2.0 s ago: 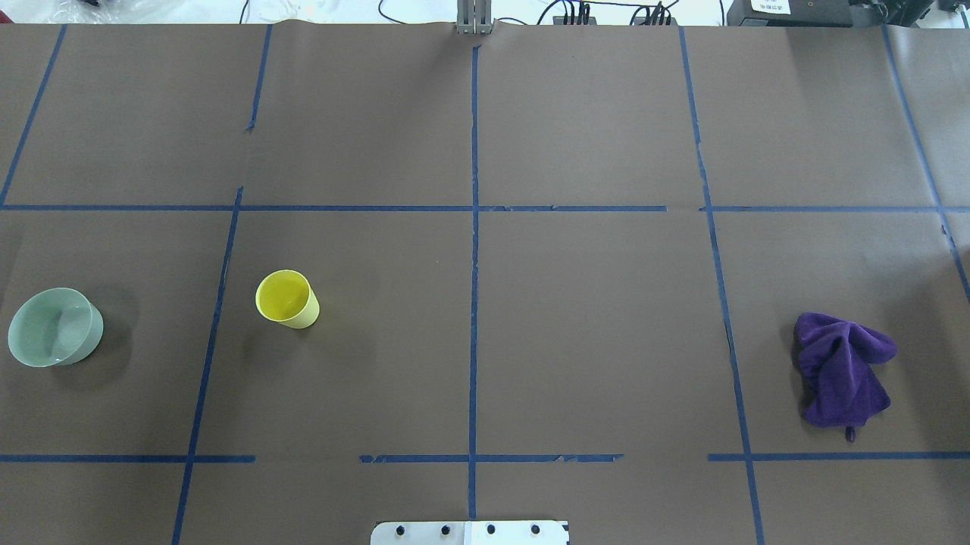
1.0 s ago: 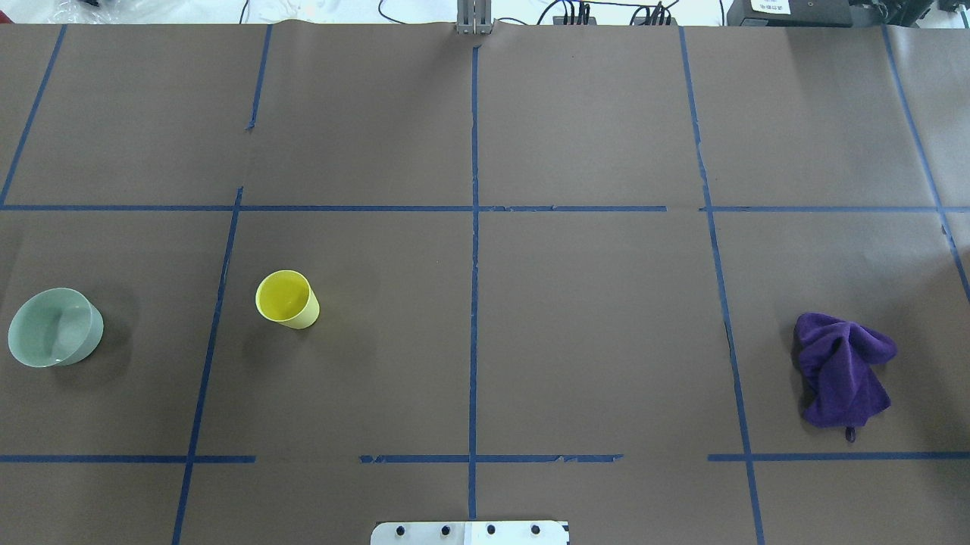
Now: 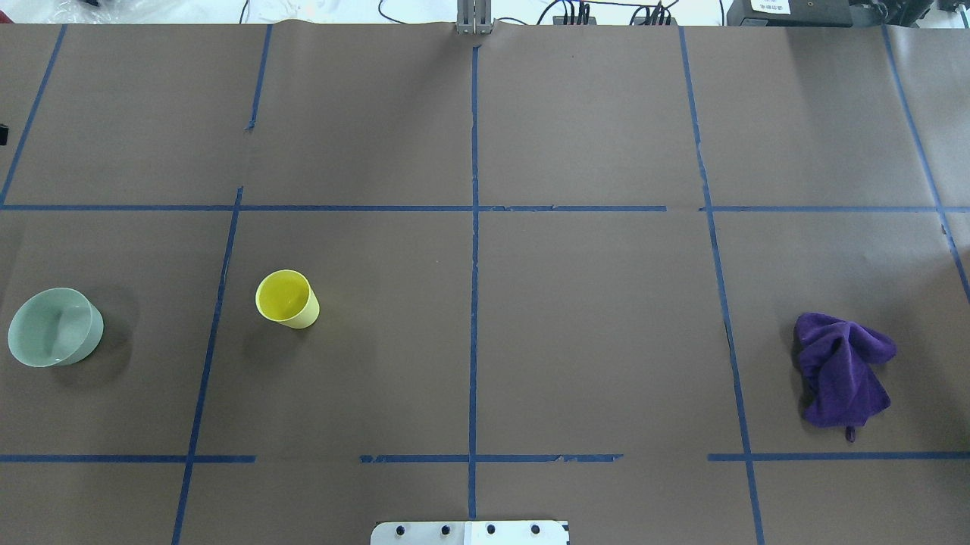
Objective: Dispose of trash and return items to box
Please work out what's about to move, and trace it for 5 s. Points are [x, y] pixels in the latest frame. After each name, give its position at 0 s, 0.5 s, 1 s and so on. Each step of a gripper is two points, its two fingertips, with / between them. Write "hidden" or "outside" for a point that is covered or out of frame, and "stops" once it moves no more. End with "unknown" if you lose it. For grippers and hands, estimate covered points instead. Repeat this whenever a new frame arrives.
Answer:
yellow cup: [286, 298] [286, 298] [286, 298] [287, 299] [289, 299] [271, 280] [117, 203] [2, 192] hidden hidden hidden
robot's left gripper: outside/[12, 138] [115, 203]/[162, 206] [186, 258]/[232, 250] [222, 283]/[257, 276] [247, 304]/[275, 300] [247, 281]/[249, 281] [79, 181]/[81, 182] outside outside outside outside
robot's right gripper: outside outside outside outside outside outside outside outside [925, 229]/outside [906, 239]/[962, 229] [903, 244]/[958, 234]

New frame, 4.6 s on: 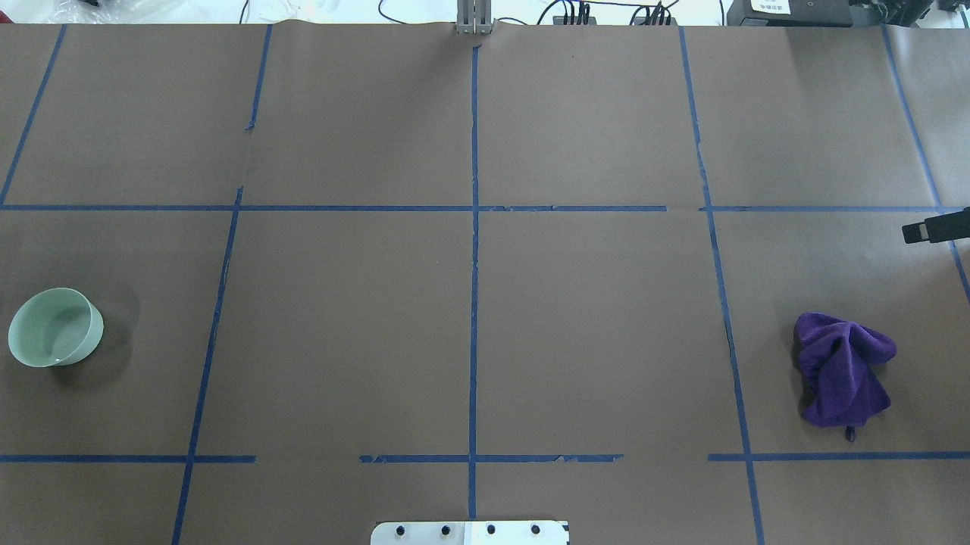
purple cloth: [843, 371] [843, 371] [843, 371] [843, 371] [843, 371] [854, 354] hidden hidden hidden hidden hidden
robot's left gripper: outside outside outside outside outside outside outside outside outside outside outside/[51, 235]
robot's right gripper: [905, 240]/[960, 230] [900, 249]/[954, 237] [878, 269]/[932, 256] [823, 297]/[880, 287] [812, 346]/[864, 333] [845, 347]/[852, 344] outside outside outside outside outside

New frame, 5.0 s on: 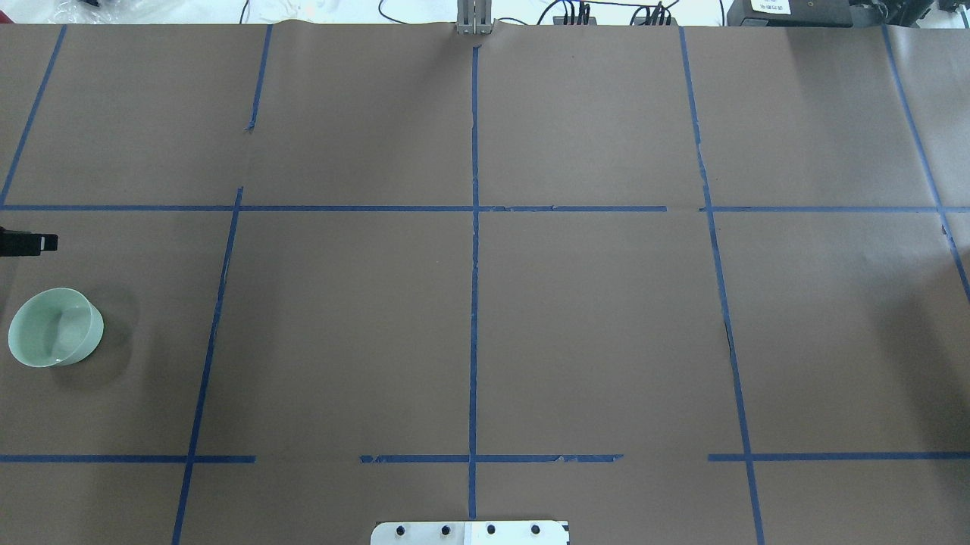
pale green bowl: [55, 327] [55, 327] [55, 327] [60, 329] [44, 320] [6, 304] hidden hidden hidden hidden hidden
robot's left gripper: [1, 231]/[53, 240] outside/[29, 283] outside/[34, 307] [29, 309]/[50, 318] [30, 314]/[31, 315] outside outside outside outside outside outside

